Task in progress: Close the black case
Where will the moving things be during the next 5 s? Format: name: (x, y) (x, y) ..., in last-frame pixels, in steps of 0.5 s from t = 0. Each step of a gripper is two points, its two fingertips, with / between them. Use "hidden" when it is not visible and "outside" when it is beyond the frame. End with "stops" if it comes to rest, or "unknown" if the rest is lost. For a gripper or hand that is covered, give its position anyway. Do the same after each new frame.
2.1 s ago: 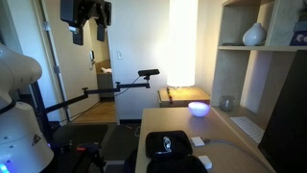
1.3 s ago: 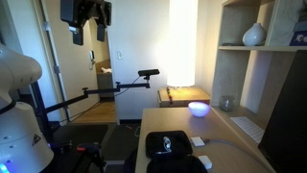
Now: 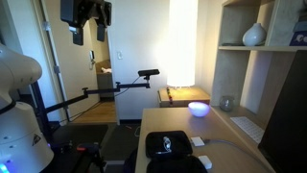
gripper: (81, 45)/(101, 41) (84, 44)/(103, 41) (119, 34)/(129, 32) (149, 36)/(153, 34) (159, 72)/(163, 63) (151, 102)/(159, 88) (181, 102)/(179, 88) (180, 102)/(179, 88) (179, 107)/(178, 92) (170, 151)/(171, 126) outside/(170, 152)

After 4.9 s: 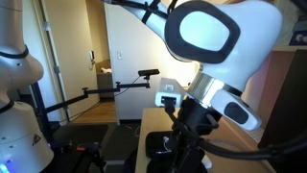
gripper: outside/(168, 149) outside/(181, 163) outside/(177, 169) outside/(169, 170) (179, 171)/(164, 151) outside/(159, 155) outside/(162, 166) outside/(164, 169) outside/(164, 169) outside/(176, 160) outside/(184, 169)

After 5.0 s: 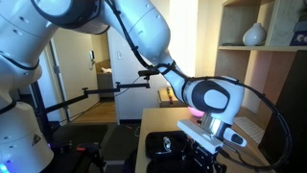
black zippered case: (172, 156) (172, 156) (172, 156) (172, 157) (172, 157) (171, 155) (171, 152) (169, 151) (166, 151) (163, 148) (158, 145)
white adapter with grey cable: hidden hidden hidden hidden hidden hidden (198, 141) (196, 141) (195, 141) (192, 140) (188, 138)
gripper: outside/(184, 169) outside outside outside outside (194, 168)/(191, 166) (187, 146)/(185, 145) (171, 146)/(169, 145) (167, 145)/(165, 145) (163, 140)/(161, 140) (156, 135)/(154, 135)

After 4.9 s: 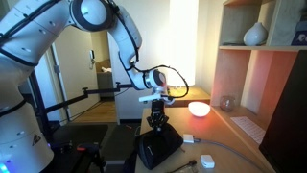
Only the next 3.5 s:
gripper: (157, 136)/(155, 136) (154, 132)/(153, 133) (156, 132)/(151, 133) (161, 126)/(150, 127) (166, 119)/(153, 119) (172, 128)/(158, 123) (172, 141)/(160, 131) (172, 145)/(161, 134)

